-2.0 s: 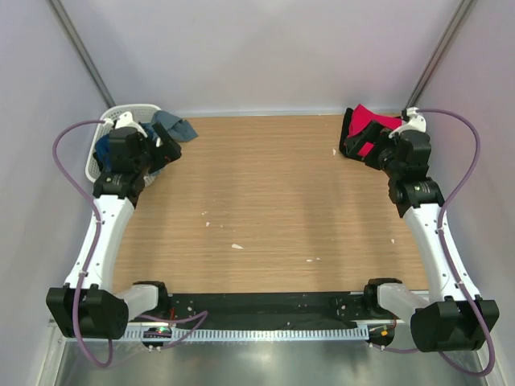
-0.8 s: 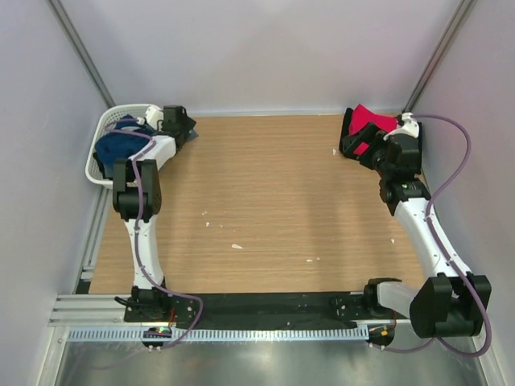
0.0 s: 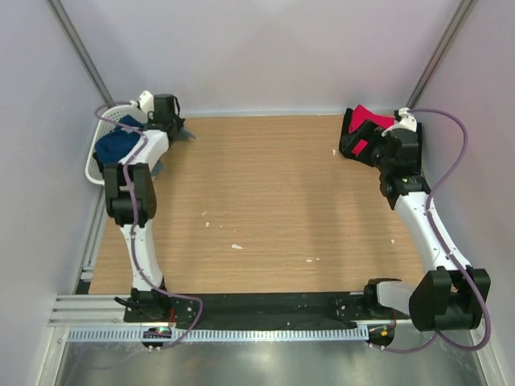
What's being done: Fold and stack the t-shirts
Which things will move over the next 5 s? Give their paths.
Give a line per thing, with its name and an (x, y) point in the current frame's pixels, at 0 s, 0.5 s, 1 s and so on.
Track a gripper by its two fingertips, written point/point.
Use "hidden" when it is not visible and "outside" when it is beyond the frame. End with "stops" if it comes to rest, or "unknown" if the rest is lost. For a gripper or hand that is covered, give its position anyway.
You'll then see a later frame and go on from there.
grey-blue t-shirt: (161, 145) (181, 151) (239, 189) (253, 203) (253, 208) (252, 209) (254, 211) (278, 205) (299, 202) (303, 205) (283, 190)
navy blue t-shirt: (121, 145) hidden (138, 150) stops
robot's left gripper: (176, 122)/(176, 122) (201, 55)/(201, 54) (269, 190)/(271, 190) (221, 222)/(247, 216) (185, 235)/(204, 220) (182, 233)/(197, 215) (186, 223)/(198, 208) (214, 181)/(214, 181) (212, 148)/(221, 144) (261, 202)/(284, 201) (287, 210)/(288, 210)
robot's right gripper: (344, 138)/(367, 148) (356, 141)/(379, 154) (360, 159)/(384, 174) (299, 186)/(324, 189) (224, 192)/(243, 177) (219, 189)/(229, 178) (232, 176)/(232, 176) (342, 143)/(342, 143) (378, 175)/(378, 175) (383, 200)/(383, 200) (378, 196)/(378, 196)

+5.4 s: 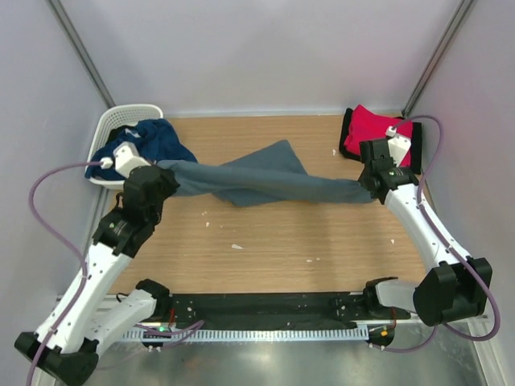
grey-blue t-shirt: (266, 178) (259, 197) (266, 193) (267, 196) (263, 204) (267, 207) (272, 209) (285, 219) (263, 183) (253, 168) (268, 193)
robot's left gripper: (172, 171)/(173, 171) (172, 222)/(173, 222) (179, 198)/(179, 198) (181, 223)/(182, 223) (174, 242)/(175, 242) (170, 247)/(170, 247) (163, 227)/(163, 227) (193, 181)/(193, 181) (182, 111)/(183, 111) (158, 123)/(159, 123) (214, 218)/(214, 218)
robot's right gripper: (373, 181)/(373, 181) (367, 193)/(367, 193) (375, 202)/(375, 202) (357, 191)/(368, 195) (252, 162)/(267, 160) (234, 170)/(245, 167) (282, 167)/(282, 167) (347, 223)/(347, 223) (342, 160)/(342, 160) (365, 155)/(365, 155) (344, 208)/(344, 208)

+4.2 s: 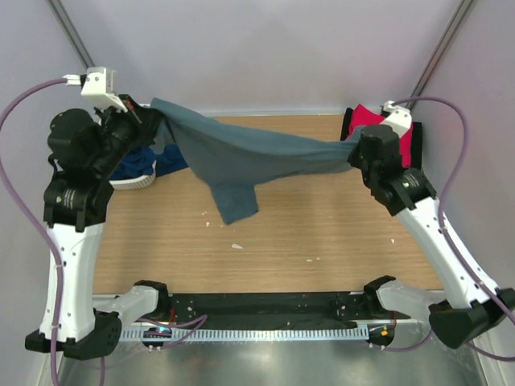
grey-blue t-shirt: (245, 155) (260, 180) (274, 204) (261, 107) (262, 165) (273, 208) stops
robot's left gripper: (162, 109)/(162, 109) (184, 162)/(184, 162) (212, 169)/(213, 169) (181, 57)/(181, 58) (224, 198)/(228, 201) (209, 197)/(237, 204) (227, 196)/(248, 193) (240, 236)/(260, 236) (232, 248)/(251, 249) (227, 255)/(245, 255) (228, 261)/(236, 262)
robot's right gripper: (358, 147)/(358, 147) (357, 187)/(357, 187) (334, 173)/(334, 173) (348, 70)/(348, 70) (349, 193)/(363, 198) (333, 166)/(357, 174) (308, 188)/(328, 192) (318, 196)/(337, 200) (313, 188)/(326, 191) (319, 188)/(319, 188) (340, 199)/(340, 199)

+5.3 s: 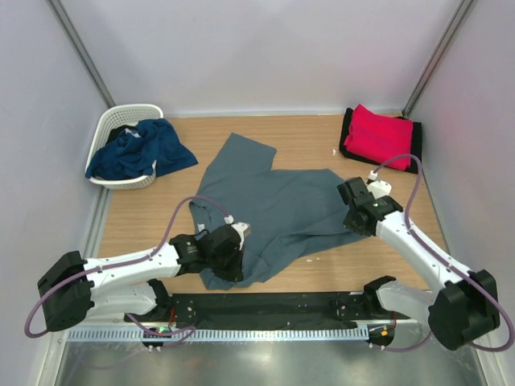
grey-blue t-shirt: (270, 210) (274, 227) (274, 227) (274, 231) (275, 238) (277, 246) stops
robot's left gripper: (242, 278)/(242, 278) (229, 268)/(254, 280) (207, 199)/(230, 190) (214, 213)/(225, 209) (201, 237)/(209, 232) (191, 212)/(205, 206) (198, 197)/(214, 192) (194, 196)/(210, 191) (201, 191)/(218, 186) (213, 171)/(227, 169) (219, 164)/(232, 163)
robot's right gripper: (355, 227)/(355, 227) (362, 232)/(378, 242) (318, 179)/(336, 185) (312, 190)/(327, 194) (310, 223)/(324, 228) (319, 180)/(338, 187) (325, 187)/(336, 191) (326, 190)/(332, 192) (332, 193)/(332, 193) (336, 196)/(336, 196) (337, 196)/(337, 196)

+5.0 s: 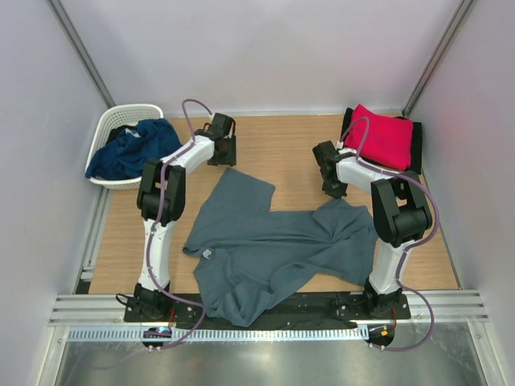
grey-blue t-shirt: (277, 245) (277, 245) (277, 245) (277, 245) (275, 233) (267, 203) (259, 169) (254, 178) (254, 250) (270, 238) (272, 218)
robot's left gripper: (220, 165)/(232, 164) (222, 168)/(233, 168) (224, 169)/(235, 169) (230, 168)/(231, 168) (225, 151)/(225, 151) (204, 98)/(204, 98) (163, 83)/(164, 83) (44, 92)/(44, 93) outside (168, 72)/(168, 72) (210, 105)/(211, 105)
robot's right gripper: (338, 196)/(338, 196) (338, 196)/(338, 196) (338, 196)/(338, 196) (339, 196)/(339, 196) (347, 163)/(347, 163) (358, 146)/(358, 146) (403, 114)/(403, 114) (493, 105)/(493, 105) outside (419, 135)/(419, 135) (369, 155)/(369, 155)

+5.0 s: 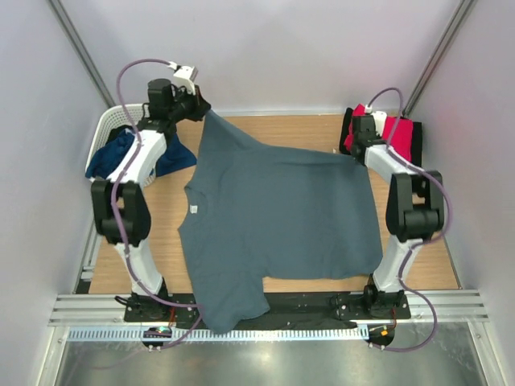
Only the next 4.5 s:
grey-blue t-shirt: (272, 218) (272, 216) (273, 214) (274, 217) (275, 221) (275, 227) (275, 232) stops
robot's left gripper: (210, 105)/(211, 105) (216, 108)/(216, 108) (211, 100)/(211, 100) (212, 108)/(212, 108) (208, 121)/(208, 122) (207, 147)/(207, 147) (208, 170)/(208, 171) (210, 186)/(211, 187) (207, 191)/(208, 192) (217, 207)/(217, 207)
robot's right gripper: (369, 155)/(369, 155) (362, 144)/(362, 144) (364, 137)/(364, 137) (368, 134)/(368, 134) (371, 148)/(371, 148) (371, 163)/(371, 163) (372, 172)/(372, 172) (372, 182)/(372, 182) (374, 187)/(374, 187) (362, 183)/(375, 187)

